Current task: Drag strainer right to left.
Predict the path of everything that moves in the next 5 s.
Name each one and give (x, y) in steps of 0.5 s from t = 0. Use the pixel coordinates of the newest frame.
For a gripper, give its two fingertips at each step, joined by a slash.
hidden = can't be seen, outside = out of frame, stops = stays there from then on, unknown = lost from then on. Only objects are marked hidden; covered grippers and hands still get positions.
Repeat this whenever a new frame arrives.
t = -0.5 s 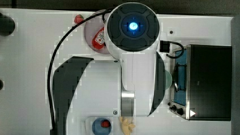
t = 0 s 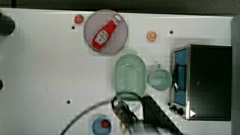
green oval strainer: (130, 77) (130, 77) (130, 77) (130, 77) (130, 77) (129, 78) (123, 78) (109, 82) (98, 83) (88, 83) (75, 81)
gripper: (144, 134)/(125, 110) (146, 112)/(131, 90) (135, 108)/(128, 90) (129, 88)/(126, 72) (123, 90)/(121, 76) (121, 88)/(120, 73) (112, 87)/(111, 72) (96, 89)/(96, 74) (85, 92)/(84, 77) (79, 92)/(78, 77) (63, 87)/(63, 72)

